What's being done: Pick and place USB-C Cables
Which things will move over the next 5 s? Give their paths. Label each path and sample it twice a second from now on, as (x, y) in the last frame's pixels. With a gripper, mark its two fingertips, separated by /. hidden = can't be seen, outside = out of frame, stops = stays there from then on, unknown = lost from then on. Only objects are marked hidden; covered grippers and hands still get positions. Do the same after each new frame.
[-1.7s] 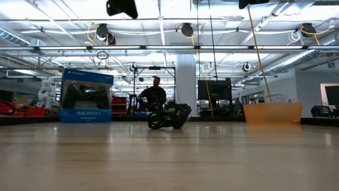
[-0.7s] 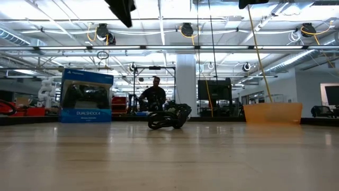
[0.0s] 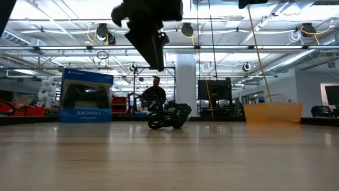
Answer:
black coiled cable: (168, 117) (168, 117) (168, 117) (170, 118) (177, 119) (175, 114) (171, 108) (166, 101) (158, 63) (150, 22) (138, 11)
robot's left gripper: (162, 72)/(157, 70) (165, 104)/(161, 104) (162, 120)/(157, 123) (168, 128)/(166, 132) (181, 116)/(179, 119) (189, 122)/(190, 123) (186, 130)/(186, 130) (171, 108)/(171, 108) (164, 50)/(164, 49) (155, 2)/(155, 1) outside
robot's right gripper: (240, 8)/(240, 8) (240, 8)/(240, 8) (240, 8)/(240, 8) (240, 8)/(240, 8) (240, 8)/(240, 8) (239, 8)/(239, 8) (239, 7)/(239, 8) (238, 7)/(238, 8) (232, 5)/(232, 6) (227, 3)/(227, 4) outside

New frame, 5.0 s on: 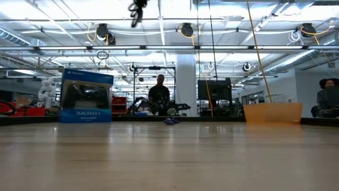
black coiled cable: (138, 11) hidden hidden hidden hidden hidden hidden hidden hidden hidden (246, 1)

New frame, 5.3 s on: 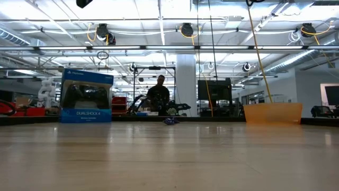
black coiled cable: (253, 1) (237, 2) (228, 16) (235, 38) (247, 52) (258, 65) (264, 76) (267, 86) (273, 94) (279, 103) (281, 110)
robot's left gripper: outside (119, 1)/outside (119, 1)/outside (119, 1)/outside (119, 2)/outside (120, 7)/outside stops
robot's right gripper: outside outside/(246, 0) (235, 19)/(236, 21) (241, 40)/(243, 41) (257, 56)/(259, 57) (273, 68)/(275, 69) (267, 71)/(269, 71) (274, 87)/(276, 86) (273, 93)/(275, 93) (281, 106)/(288, 104) (264, 95)/(275, 94)

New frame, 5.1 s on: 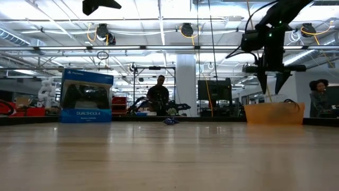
robot's left gripper: (121, 7)/outside (121, 12)/(125, 1) (121, 14)/(125, 3) (121, 15)/(126, 4) (121, 13)/(126, 2) outside outside (151, 10)/outside (150, 13)/(157, 4) (150, 12)/(157, 4) (144, 10)/(151, 1)
robot's right gripper: (264, 93)/(274, 93) (247, 72)/(256, 74) (237, 45)/(245, 49) (216, 31)/(222, 36) (205, 27)/(210, 33) (195, 16)/(199, 22) (195, 14)/(198, 19) (200, 9)/(201, 14) (200, 7)/(201, 13) (199, 7)/(199, 12) (179, 22)/(183, 27)

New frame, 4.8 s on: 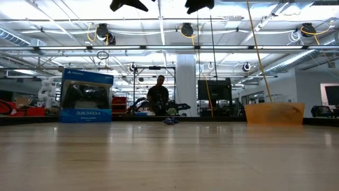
purple bundled cable: (171, 121) (171, 121) (171, 121) (171, 121) (173, 121) (176, 121) (179, 121) (180, 111) (182, 98) (193, 72) (215, 43)
robot's left gripper: (148, 10)/(154, 1) (132, 15)/(140, 6) (115, 21)/(122, 14) (115, 21)/(122, 14) (116, 21)/(122, 14) (116, 20)/(122, 13) (116, 20)/(122, 12) (116, 18)/(122, 10) (116, 18)/(123, 10) (118, 17)/(125, 9) (121, 13)/(129, 4)
robot's right gripper: (186, 7)/(188, 13) (173, 44)/(179, 49) (165, 77)/(174, 82) (162, 106)/(174, 110) (169, 122)/(182, 124) (172, 127)/(181, 128) (177, 128)/(178, 128) (179, 121)/(179, 121) (181, 100)/(181, 100) (195, 73)/(195, 73) (215, 45)/(215, 45)

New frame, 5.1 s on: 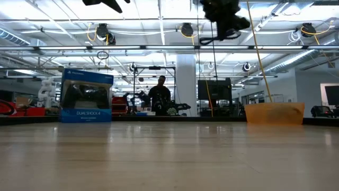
purple bundled cable: (219, 38) (238, 11) (243, 10) (253, 30) (263, 48) (268, 51) (267, 60) (266, 76) (266, 93) (267, 108) (268, 111)
robot's right gripper: (220, 40)/(220, 40) (239, 11)/(239, 11) (243, 10)/(243, 10) (247, 26)/(247, 26) (263, 50)/(264, 50) (267, 53)/(267, 53) (267, 59)/(268, 59) (264, 80)/(264, 80) (266, 98)/(266, 98) (263, 100)/(267, 100) (255, 86)/(261, 87)

